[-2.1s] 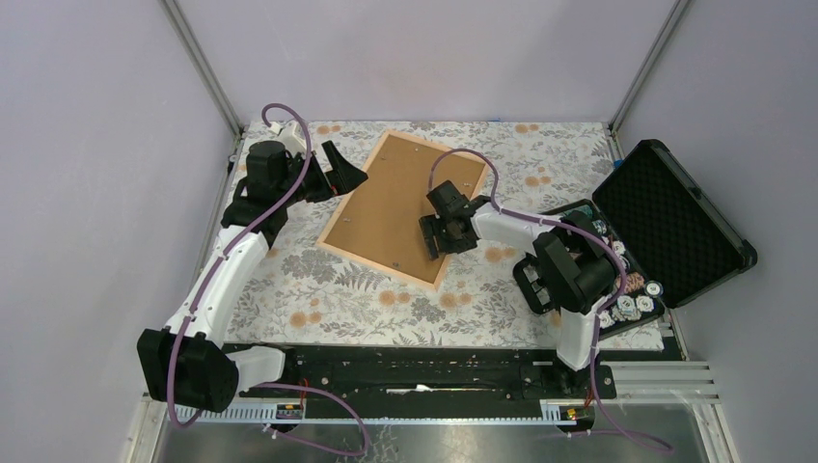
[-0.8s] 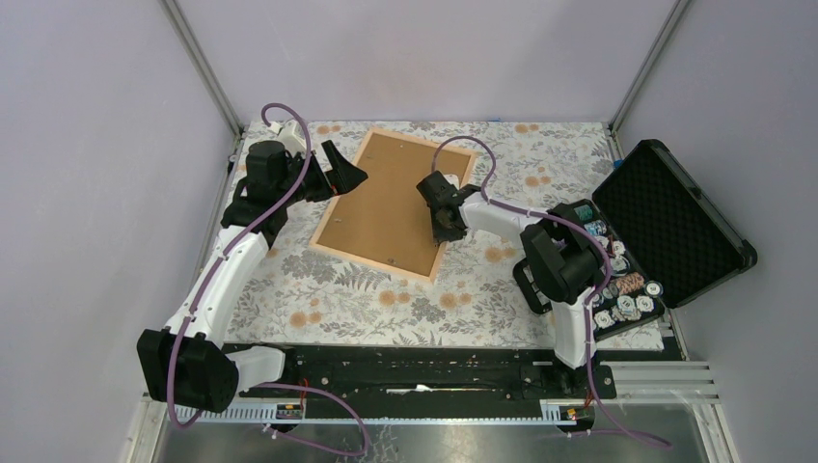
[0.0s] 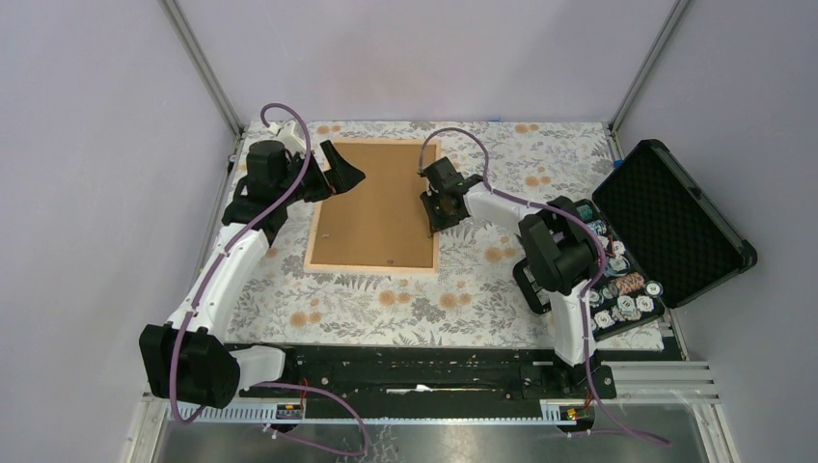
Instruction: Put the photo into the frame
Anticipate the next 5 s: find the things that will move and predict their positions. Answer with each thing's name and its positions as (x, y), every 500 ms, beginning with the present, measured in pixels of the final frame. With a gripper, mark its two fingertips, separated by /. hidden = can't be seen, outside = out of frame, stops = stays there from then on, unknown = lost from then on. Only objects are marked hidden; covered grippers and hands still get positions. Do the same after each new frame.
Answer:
wooden picture frame: (376, 206) (368, 216) (371, 215) (371, 215) (370, 216) (369, 223) (376, 225) (376, 225) (376, 225) (375, 226) (378, 238)
robot's right gripper: (433, 231)/(439, 229) (429, 213)/(433, 210) (439, 203)/(465, 192) (439, 234)/(465, 253) (439, 244)/(451, 256) (458, 229)/(459, 230) (466, 207)/(481, 211) (444, 224)/(467, 231) (446, 230)/(464, 234) (460, 231)/(461, 231) (454, 223)/(469, 221)

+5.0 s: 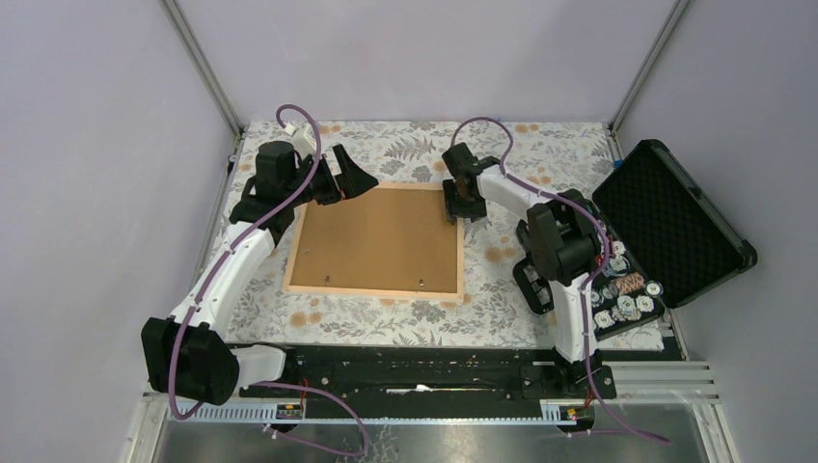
wooden picture frame: (378, 239) (378, 239) (381, 230) (388, 213) (389, 212) (387, 211) (383, 208) (386, 215) stops
robot's right gripper: (454, 222)/(471, 221) (456, 240)/(469, 240) (461, 221)/(464, 221) (455, 188)/(481, 186) (459, 238)/(482, 254) (457, 233)/(466, 247) (461, 216)/(466, 220) (466, 194)/(473, 196) (463, 197)/(482, 213) (461, 195)/(476, 216) (456, 195)/(468, 213)

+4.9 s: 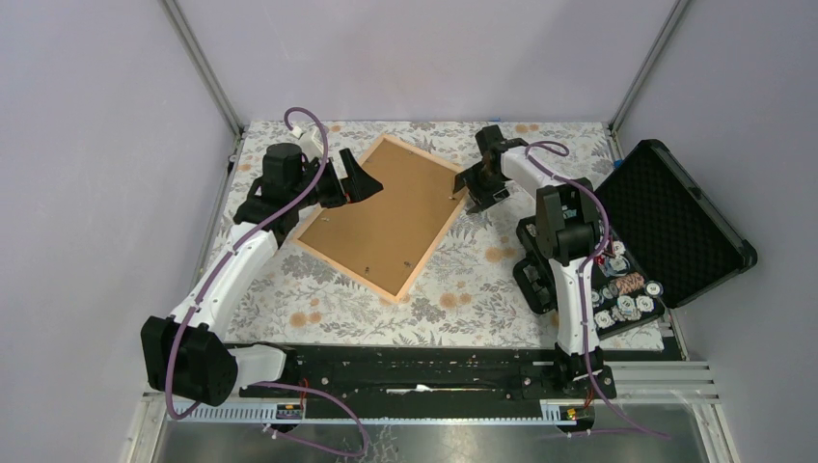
robot's right gripper: (455, 194)/(468, 213) (452, 196)/(465, 213) (453, 200)/(463, 212) (454, 204)/(464, 211) (458, 206)/(466, 207) (451, 199)/(471, 201) (434, 223)/(460, 229) (449, 225)/(450, 225) (447, 204)/(472, 204) (444, 240)/(471, 249) (445, 240)/(467, 252)

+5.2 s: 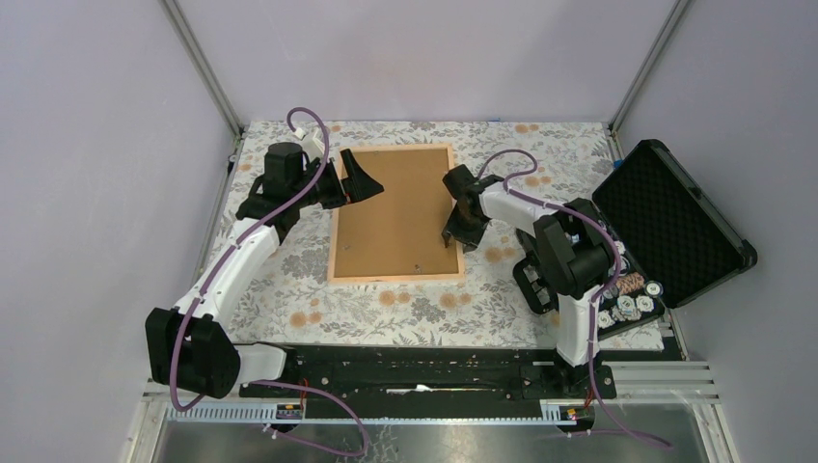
robot's right gripper: (449, 244)/(463, 251) (453, 245)/(461, 246) (434, 228)/(462, 226) (429, 201)/(455, 200) (450, 200)/(450, 200) (441, 182)/(441, 182) (437, 177)/(464, 162) (453, 187)/(489, 191) (457, 252)/(481, 268) (458, 249)/(469, 260) (460, 241)/(461, 241)

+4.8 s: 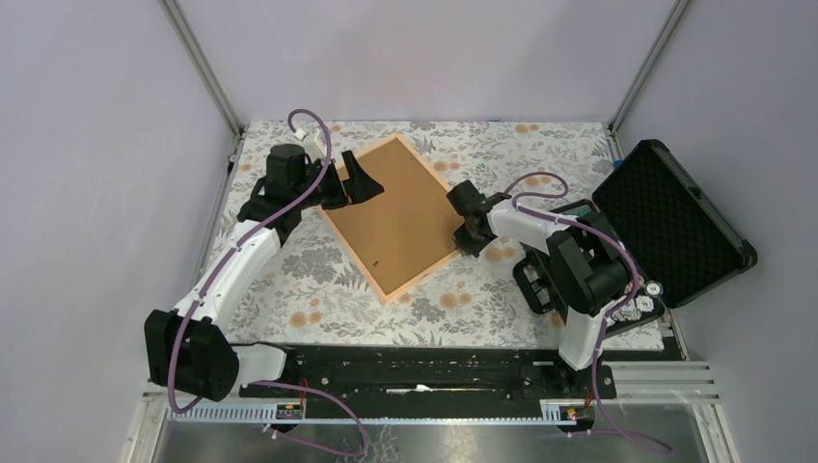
wooden picture frame: (396, 215) (376, 225) (374, 233) stops
robot's right gripper: (463, 251)/(463, 251) (457, 225)/(457, 226) (452, 206)/(468, 206) (444, 213)/(466, 215) (442, 216)/(465, 219) (443, 213)/(466, 218) (452, 219)/(458, 220) (452, 217)/(461, 217) (454, 235)/(469, 235) (453, 235)/(466, 234) (451, 243)/(462, 242)

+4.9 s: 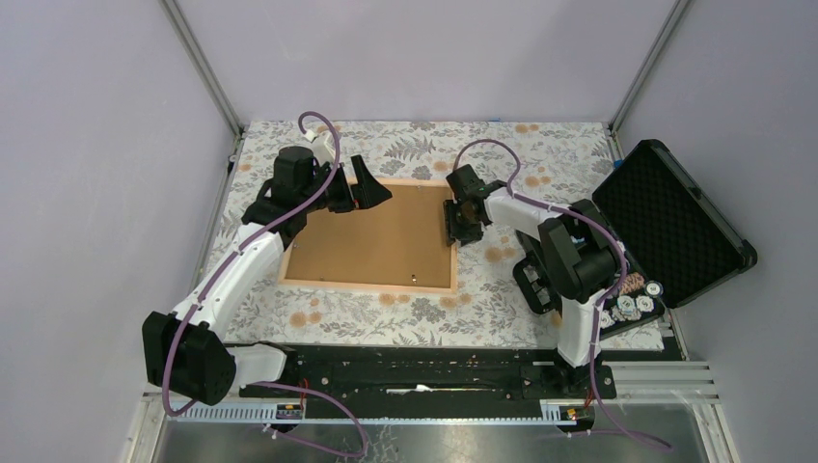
wooden picture frame: (374, 234) (381, 222) (382, 219) (382, 219) (380, 219) (374, 222) (383, 220) (387, 229) stops
robot's right gripper: (449, 244)/(462, 243) (454, 209)/(464, 208) (455, 197)/(487, 195) (455, 235)/(477, 259) (448, 253)/(458, 269) (457, 244)/(458, 245) (465, 196)/(466, 196) (460, 192)/(473, 194) (455, 200)/(470, 212) (452, 209)/(466, 224) (452, 205)/(469, 223)

